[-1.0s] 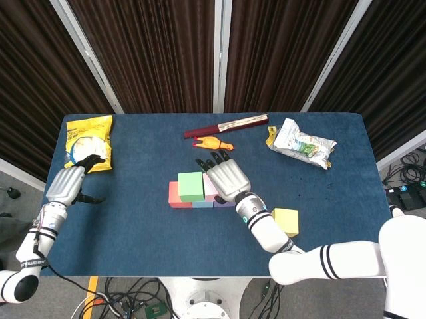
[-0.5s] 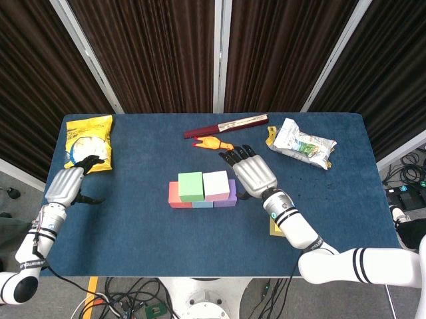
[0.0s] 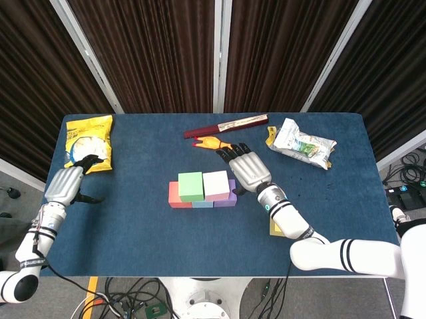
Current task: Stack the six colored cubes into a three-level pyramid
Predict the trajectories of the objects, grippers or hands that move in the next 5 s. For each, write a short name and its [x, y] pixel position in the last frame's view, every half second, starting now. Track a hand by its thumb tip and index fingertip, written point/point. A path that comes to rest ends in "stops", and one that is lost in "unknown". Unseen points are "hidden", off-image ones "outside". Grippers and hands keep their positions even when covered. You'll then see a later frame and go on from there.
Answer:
yellow cube: [284, 223] [284, 223] [284, 223] [284, 223] [284, 223] [284, 223] [281, 220] [266, 198] [226, 181] [206, 176] [204, 179]
right robot hand: [233, 190]/[216, 151] [229, 193]/[210, 154] [228, 193]/[210, 155] [257, 205]/[243, 162] [280, 226]/[271, 181] [287, 237]/[280, 193] [282, 231]/[277, 192] [270, 210]/[257, 167] [230, 191]/[211, 150] [209, 186]/[190, 145] [206, 189]/[188, 148]

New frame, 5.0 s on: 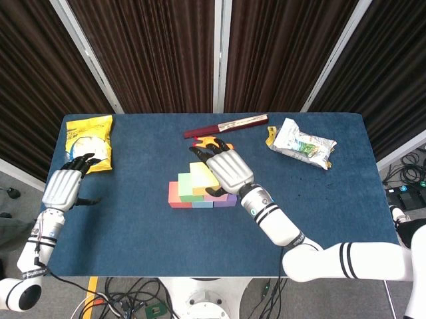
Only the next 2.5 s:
left robot hand: [100, 199]/[101, 160] [100, 198]/[101, 160] [100, 197]/[100, 159] [96, 197]/[94, 159] [74, 198]/[65, 159] [55, 213]/[37, 175]
right robot hand: [206, 189]/[188, 148] [204, 188]/[188, 146] [203, 188]/[187, 148] [214, 187]/[198, 146] [267, 184]/[262, 139] [335, 207]/[341, 166]

